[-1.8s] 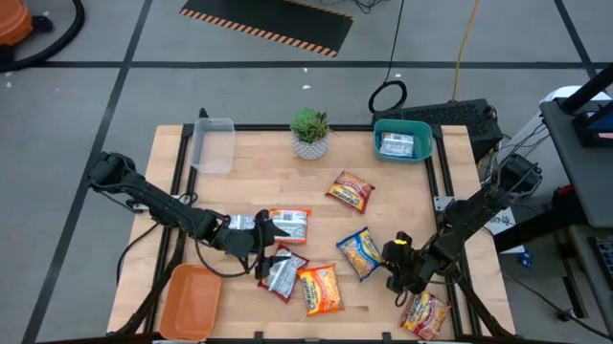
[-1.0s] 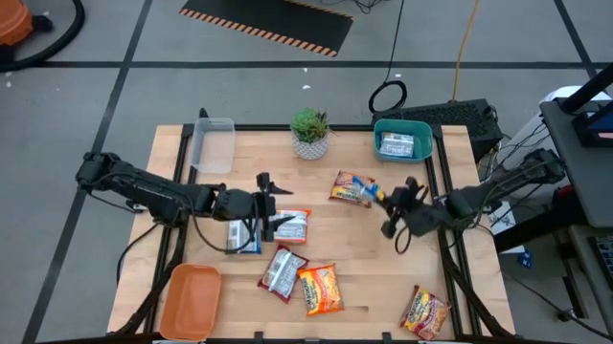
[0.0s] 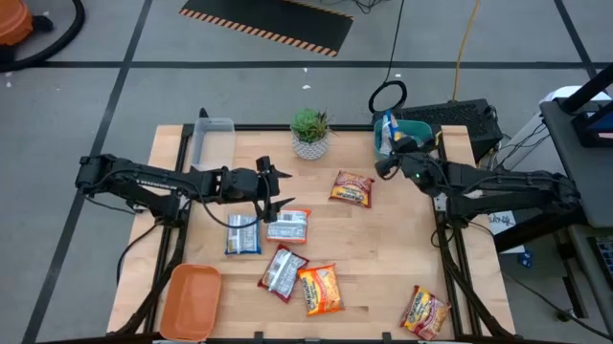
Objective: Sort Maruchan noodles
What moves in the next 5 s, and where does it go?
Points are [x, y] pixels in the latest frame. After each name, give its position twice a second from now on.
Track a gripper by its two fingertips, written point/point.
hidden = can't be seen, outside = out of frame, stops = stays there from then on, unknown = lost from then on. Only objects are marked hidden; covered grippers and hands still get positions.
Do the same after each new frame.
blue Maruchan noodle packet: [389, 132] [400, 124] [408, 127] [413, 128] [415, 129] [414, 131] [412, 133] [408, 136] [403, 141] stops
robot's right gripper: [390, 137]/[390, 137] [399, 130]/[399, 130] [405, 130]/[405, 130] [410, 130]/[410, 130] [413, 132]/[413, 132] [411, 133]/[416, 132] [400, 132]/[409, 129] [395, 128]/[404, 126] [383, 119]/[396, 114] [379, 123]/[397, 117] [383, 127]/[401, 119]

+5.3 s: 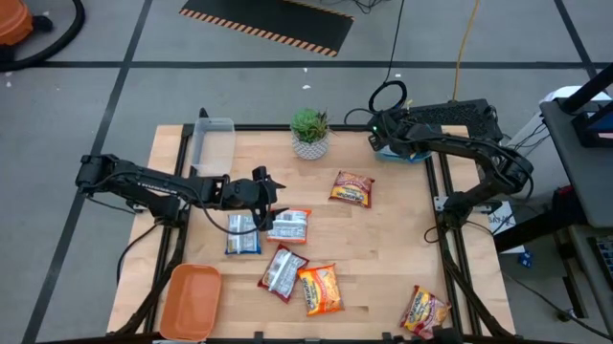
blue Maruchan noodle packet: [402, 146] [402, 146] [400, 146] [394, 145] [395, 142] [396, 141] [395, 141] [394, 140] [393, 139] [391, 138] [389, 135]
robot's right gripper: [387, 127]/[404, 120] [397, 127]/[405, 123] [393, 119]/[393, 119] [386, 113]/[386, 113] [395, 109]/[395, 109] [413, 113]/[413, 113] [423, 119]/[423, 119] [426, 115]/[426, 115] [413, 112]/[413, 112] [399, 115]/[399, 115] [385, 120]/[389, 117]

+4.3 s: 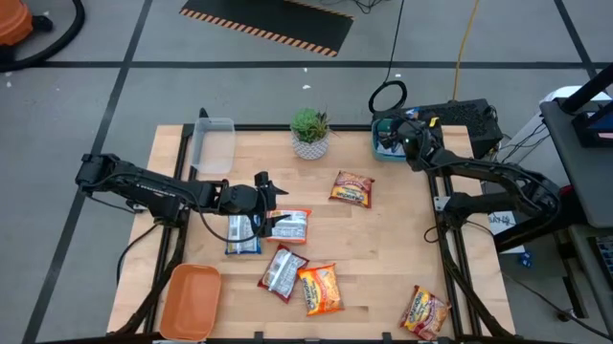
blue Maruchan noodle packet: [392, 139] [390, 136] [387, 134] [386, 132] [386, 131] [386, 132] [386, 132] [384, 130] [384, 126] [392, 126] [396, 131]
robot's right gripper: [404, 113]/[404, 113] [385, 119]/[387, 118] [381, 129]/[390, 123] [385, 135]/[395, 131] [389, 146]/[400, 142] [388, 150]/[399, 146] [388, 150]/[398, 146] [382, 146]/[392, 143] [388, 143]/[390, 143] [398, 140]/[399, 140] [406, 142]/[406, 142]

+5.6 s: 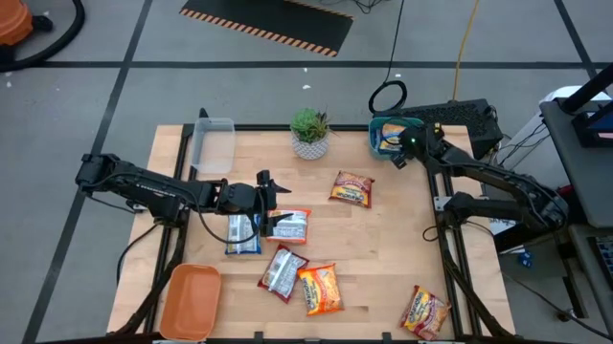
robot's left gripper: [292, 192]/[293, 214] [289, 196]/[289, 217] [264, 195]/[268, 213] [257, 198]/[264, 215] [252, 214]/[257, 232] [252, 214]/[257, 232] [246, 212]/[252, 230] [246, 217]/[252, 235] [247, 216]/[253, 233] [245, 211]/[254, 228] [248, 209]/[257, 225]
robot's right gripper: [405, 138]/[410, 134] [376, 134]/[383, 127] [364, 151]/[371, 145] [354, 188]/[359, 183] [351, 203]/[356, 197] [348, 210]/[352, 205] [346, 214]/[351, 208] [347, 214]/[351, 208] [342, 221]/[345, 216] [339, 223]/[343, 217] [336, 228]/[340, 222]

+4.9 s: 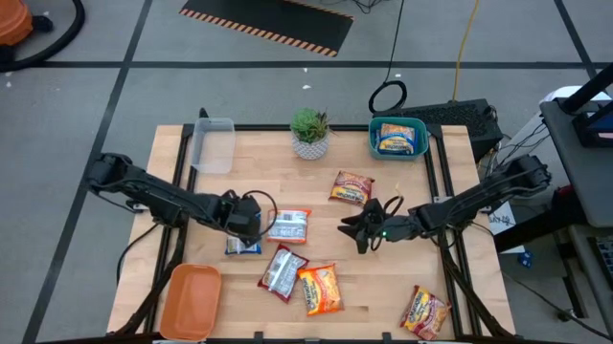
blue Maruchan noodle packet: [243, 234] [244, 235] [245, 235] [240, 237] [239, 239] [249, 232] [267, 226] [284, 223] [289, 227] [291, 232] [292, 234]
robot's left gripper: [248, 209]/[257, 225] [250, 209]/[259, 225] [254, 212]/[263, 228] [254, 217]/[260, 231] [257, 224]/[259, 228] [260, 212]/[261, 216] [279, 204]/[279, 204] [294, 212]/[294, 212] [293, 230]/[293, 230] [295, 231]/[295, 231] [296, 239]/[296, 239]
robot's right gripper: [338, 226]/[341, 221] [330, 233]/[333, 227] [328, 237]/[331, 231] [328, 238]/[331, 232] [328, 238]/[331, 232] [329, 241]/[332, 235] [328, 243]/[330, 234] [324, 213]/[325, 204] [316, 215]/[317, 195] [306, 227]/[304, 205] [298, 241]/[292, 218]

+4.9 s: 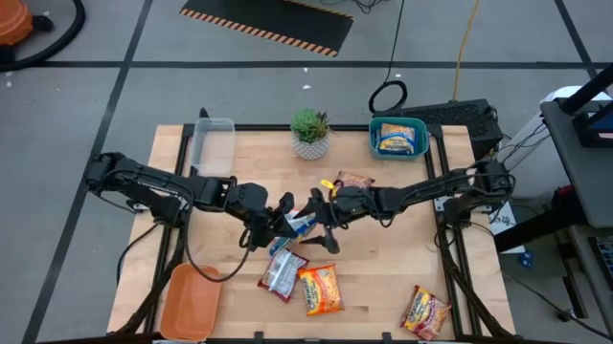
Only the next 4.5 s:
blue Maruchan noodle packet: [292, 233] [291, 239] [292, 234] [293, 229] [303, 209] [325, 166] [360, 135] [383, 132] [398, 135] [403, 137]
robot's left gripper: [296, 237]/[296, 237] [298, 237]/[298, 237] [299, 234]/[298, 235] [305, 213]/[304, 215] [304, 180]/[304, 196] [281, 162]/[285, 177] [269, 166]/[273, 181] [268, 166]/[273, 181] [272, 166]/[276, 181] [275, 166]/[279, 181]
robot's right gripper: [299, 240]/[294, 218] [298, 248]/[291, 227] [296, 242]/[292, 228] [295, 233]/[293, 223] [308, 215]/[307, 205] [335, 169]/[339, 160] [365, 139]/[371, 132] [391, 133]/[399, 128] [412, 137]/[421, 133] [418, 138]/[427, 136]

